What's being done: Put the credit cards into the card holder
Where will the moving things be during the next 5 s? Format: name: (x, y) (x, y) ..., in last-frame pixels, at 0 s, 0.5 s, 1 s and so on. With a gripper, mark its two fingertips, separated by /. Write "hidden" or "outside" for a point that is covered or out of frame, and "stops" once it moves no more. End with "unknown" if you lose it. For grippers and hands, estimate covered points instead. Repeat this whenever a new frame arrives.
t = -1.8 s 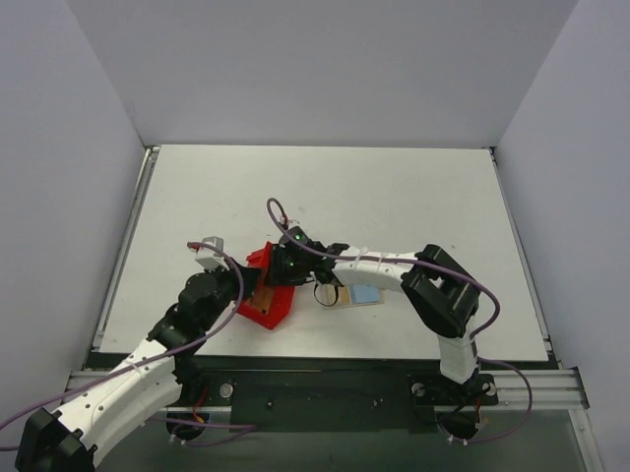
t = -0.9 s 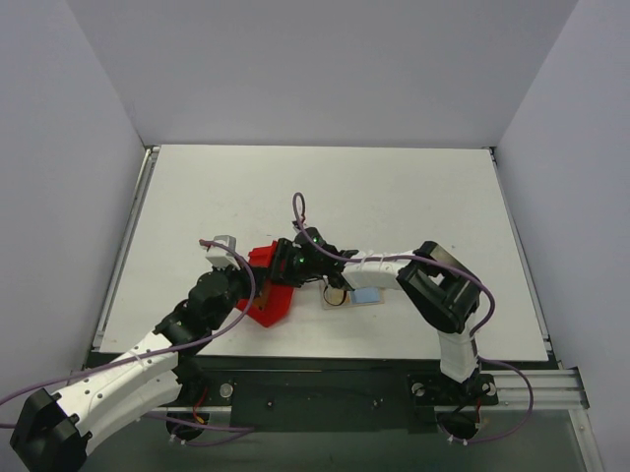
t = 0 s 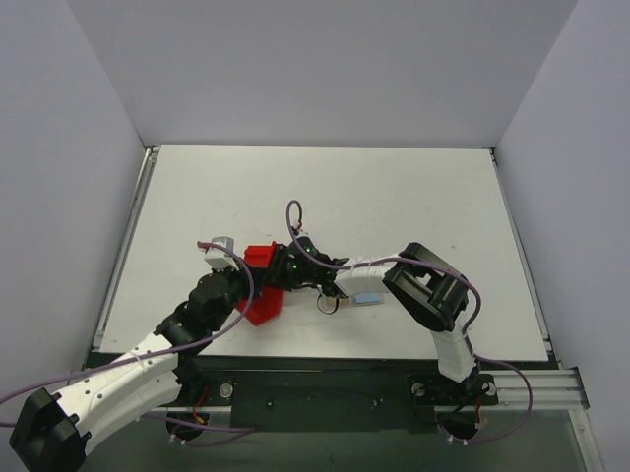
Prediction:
red plastic bin: (262, 284) (261, 285) (260, 286) (258, 285) (254, 282) (252, 278) (265, 280) (284, 287) (298, 305) (301, 309) (302, 311)
gold card with black stripe: hidden hidden hidden hidden hidden hidden hidden (287, 292) (300, 309) (303, 313) (304, 314)
gold credit card: hidden hidden hidden hidden hidden (245, 289) (265, 286) (288, 291) (300, 309) (303, 313) (304, 314)
gold credit card: hidden hidden hidden hidden hidden hidden hidden (291, 297) (303, 311) (306, 315) (307, 316)
robot's left gripper: (264, 268)/(265, 268) (266, 270)/(267, 270) (267, 272)/(268, 272) (261, 270)/(262, 270) (247, 263)/(248, 263) (247, 263)/(247, 263) (241, 261)/(246, 259) (239, 271)/(257, 264) (243, 268)/(262, 264) (269, 280)/(283, 281) (275, 283)/(284, 286)
robot's right gripper: (255, 280)/(263, 282) (254, 280)/(263, 284) (252, 281)/(260, 284) (262, 277)/(270, 281) (271, 277)/(283, 279) (266, 280)/(277, 282) (272, 274)/(274, 275) (293, 270)/(295, 269) (301, 288)/(308, 284) (318, 266)/(328, 261) (325, 270)/(335, 266)

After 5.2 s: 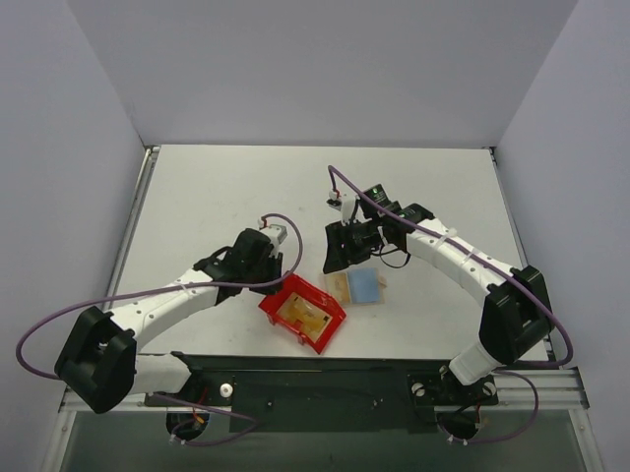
red plastic bin: (303, 312) (308, 304) (307, 299) (299, 288) (282, 264) (280, 269) (281, 276) (277, 270) (275, 269) (272, 275) (269, 282)
open beige and blue card holder: (352, 289) (362, 279) (365, 274) stops
gold card with black stripe: (304, 315) (308, 308) (309, 303) (300, 293) (285, 269) (279, 272) (276, 277) (273, 279) (270, 281) (267, 284) (266, 287)
gold credit card: (304, 315) (308, 308) (309, 302) (301, 294) (288, 272) (282, 276) (279, 280) (275, 282) (272, 284) (269, 287) (268, 290)
gold credit card: (307, 317) (312, 310) (312, 304) (308, 291) (296, 263) (291, 268) hidden hidden hidden hidden hidden
robot's left gripper: (277, 285)/(281, 286) (276, 288)/(283, 290) (277, 292)/(279, 293) (277, 291)/(279, 291) (260, 270)/(261, 269) (255, 276)/(257, 276) (256, 281)/(257, 281) (252, 277)/(254, 276) (251, 280)/(253, 279) (248, 284)/(250, 283) (246, 288)/(248, 287)
robot's right gripper: (325, 271)/(336, 266) (327, 272)/(337, 268) (333, 266)/(345, 262) (338, 256)/(350, 253) (316, 261)/(328, 255) (293, 269)/(305, 260) (283, 276)/(294, 266) (281, 275)/(293, 265) (279, 273)/(291, 263) (275, 274)/(287, 267) (272, 278)/(285, 271)

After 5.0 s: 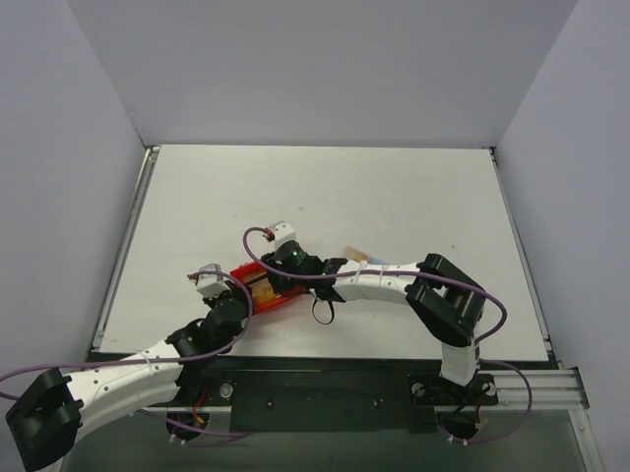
robot's right gripper: (272, 278)/(285, 271) (267, 279)/(279, 273) (265, 280)/(277, 274) (267, 282)/(279, 276) (268, 282)/(278, 277) (269, 282)/(276, 278) (268, 284)/(274, 280) (268, 289)/(273, 284) (270, 295)/(276, 290) (269, 297)/(274, 292) (266, 292)/(271, 289)

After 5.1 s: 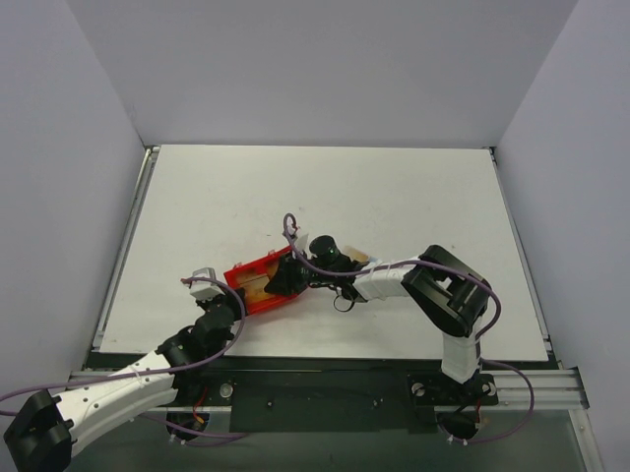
red plastic bin: (265, 281) (263, 280) (262, 279) (263, 280) (267, 280) (277, 281) (285, 280) (273, 270) (262, 261) stops
gold card with black stripe: (259, 286) (256, 285) (256, 285) (256, 286) (263, 287) (272, 282) (281, 276) (293, 260) (304, 245) (302, 240) (293, 237)
gold credit card: (260, 288) (257, 287) (257, 287) (257, 288) (263, 287) (272, 282) (281, 276) (293, 260) (304, 245) (302, 240) (293, 237)
gold credit card: (255, 280) (253, 279) (253, 279) (254, 280) (259, 280) (271, 286) (280, 288) (272, 274) (265, 261) stops
robot's left gripper: (241, 289)/(243, 288) (239, 288)/(242, 287) (238, 288)/(241, 287) (239, 289)/(241, 288) (243, 290)/(245, 289) (251, 295)/(253, 294) (257, 283)/(259, 282) (252, 276)/(255, 275) (226, 269)/(234, 266) (224, 254)/(244, 246) (246, 241)/(263, 235)
robot's right gripper: (265, 289)/(270, 286) (262, 287)/(268, 284) (264, 286)/(267, 284) (261, 291)/(265, 288) (262, 291)/(264, 290) (271, 289)/(272, 288) (282, 276)/(283, 275) (297, 260)/(299, 259) (307, 245)/(309, 245) (309, 239)/(310, 239) (300, 233)/(301, 233)

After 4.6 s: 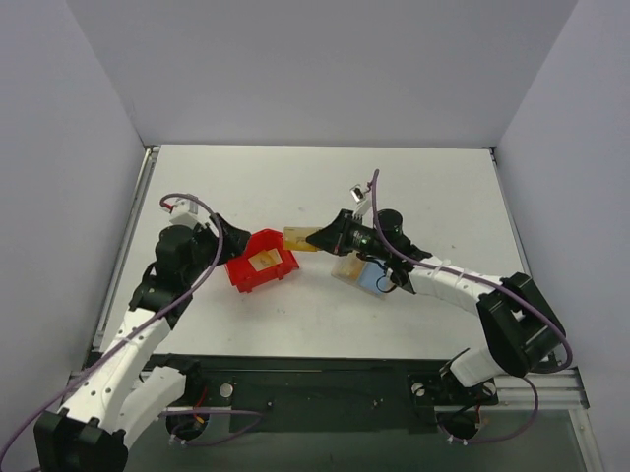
gold card with black stripe: (301, 239) (291, 236) (286, 235) (286, 235) (285, 232) (284, 231) (282, 234) (279, 233) (273, 231) (264, 233) (262, 243)
gold credit card: (301, 239) (291, 236) (286, 235) (286, 235) (285, 232) (283, 231) (280, 234) (277, 233) (270, 232) (260, 236) (255, 248)
robot's left gripper: (229, 240)/(248, 233) (251, 241)/(266, 235) (266, 236)/(277, 233) (270, 236)/(275, 234) (273, 236)/(279, 234) (276, 233)/(276, 233) (269, 234)/(269, 234) (267, 235)/(267, 235) (261, 233)/(261, 233) (251, 239)/(251, 239) (241, 262)/(248, 254)
robot's right gripper: (307, 238)/(308, 238) (298, 234)/(299, 234) (295, 234)/(295, 235) (295, 235)/(295, 236) (293, 233)/(293, 234) (293, 232)/(294, 236) (301, 234)/(301, 237) (299, 235)/(299, 235) (293, 231)/(293, 231) (280, 234)/(280, 235) (270, 239)/(271, 239)

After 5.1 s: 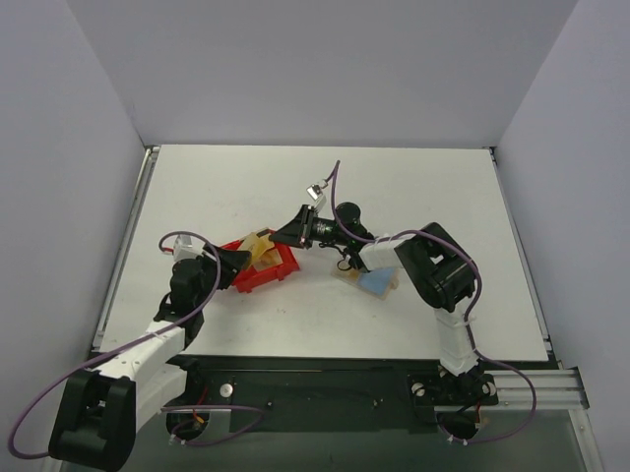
gold card with black stripe: (262, 244) (269, 245) (279, 242) (291, 232) (299, 239) (305, 261) (309, 269) (312, 273) (312, 262) (311, 246) (310, 238)
gold credit card: (253, 250) (254, 262) stops
robot's left gripper: (240, 262)/(248, 252) (237, 261)/(246, 250) (236, 257)/(245, 245) (232, 245)/(245, 233) (259, 221)/(271, 218) (291, 234)/(296, 241) (306, 250)/(309, 257) (310, 260)/(312, 266) (316, 266)/(316, 266) (308, 242)/(308, 242) (307, 230)/(307, 230)
robot's right gripper: (270, 238)/(270, 238) (276, 244)/(276, 244) (291, 237)/(292, 237) (305, 228)/(306, 228) (311, 232)/(312, 231) (319, 251)/(319, 251) (324, 256)/(324, 256) (325, 258)/(325, 258) (327, 258)/(328, 256) (338, 247)/(348, 241) (332, 235)/(339, 232)

